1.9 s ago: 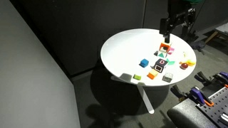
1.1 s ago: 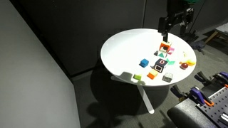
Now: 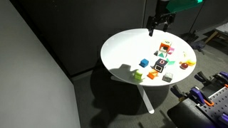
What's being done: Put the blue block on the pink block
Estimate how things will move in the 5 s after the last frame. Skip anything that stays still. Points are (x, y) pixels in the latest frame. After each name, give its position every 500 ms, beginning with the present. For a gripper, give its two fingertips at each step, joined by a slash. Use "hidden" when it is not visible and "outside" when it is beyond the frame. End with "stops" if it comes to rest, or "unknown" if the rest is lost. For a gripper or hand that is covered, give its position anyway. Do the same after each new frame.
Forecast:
gripper: (165, 32)/(152, 36) (159, 35)/(148, 38) (157, 38)/(147, 41) (155, 41)/(146, 45) (153, 43)/(144, 46) (153, 43)/(144, 46) (154, 47)/(145, 50) (155, 51)/(146, 54) (154, 54)/(146, 58) (153, 56)/(145, 60) (151, 56)/(143, 60)

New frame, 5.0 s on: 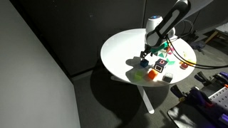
blue block: (144, 63) (144, 63) (144, 63) (145, 63) (146, 61) (148, 56) (151, 52) (155, 48) (159, 44) (163, 40) (166, 39)
gripper: (151, 56)/(143, 60) (149, 57)/(142, 61) (148, 58)/(141, 62) (147, 60)/(142, 63) (148, 58)/(144, 60) (150, 53)/(146, 56) (153, 50)/(148, 52) (156, 45)/(151, 47) (160, 41)/(155, 43) (165, 37)/(160, 39) (169, 36)/(163, 37)

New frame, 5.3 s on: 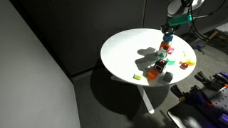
blue block: (168, 38) (172, 38) (176, 39) (179, 40) (182, 40) (183, 40) (183, 40) (184, 40) (185, 39) (185, 38) (183, 40)
gripper: (171, 35)/(165, 36) (176, 35)/(169, 36) (181, 37)/(174, 37) (183, 38)/(176, 38) (186, 39)/(179, 38) (187, 39)/(180, 39) (187, 39)/(180, 39) (188, 39)/(181, 39) (190, 37)/(183, 37) (189, 38)/(182, 37) (187, 39)/(180, 38)

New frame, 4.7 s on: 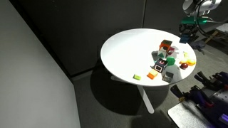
blue block: (184, 39) (182, 40) (178, 43) (176, 44) (174, 45) (173, 47) stops
gripper: (189, 38)/(182, 37) (186, 40)/(179, 39) (183, 42)/(176, 41) (180, 43)/(174, 42) (178, 44)/(172, 43) (177, 45)/(171, 44) (177, 45)/(170, 44) (179, 45)/(170, 43) (179, 41)/(169, 39) (180, 38)/(170, 36) (181, 35)/(170, 33)

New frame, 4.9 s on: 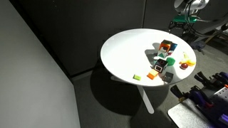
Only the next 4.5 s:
gripper: (181, 35)/(170, 34) (183, 34)/(171, 33) (187, 33)/(174, 33) (191, 31)/(178, 32) (194, 28)/(182, 30) (200, 25)/(186, 27) (204, 20)/(189, 23) (208, 16)/(193, 19) (210, 14)/(196, 17) (210, 15)/(196, 17)

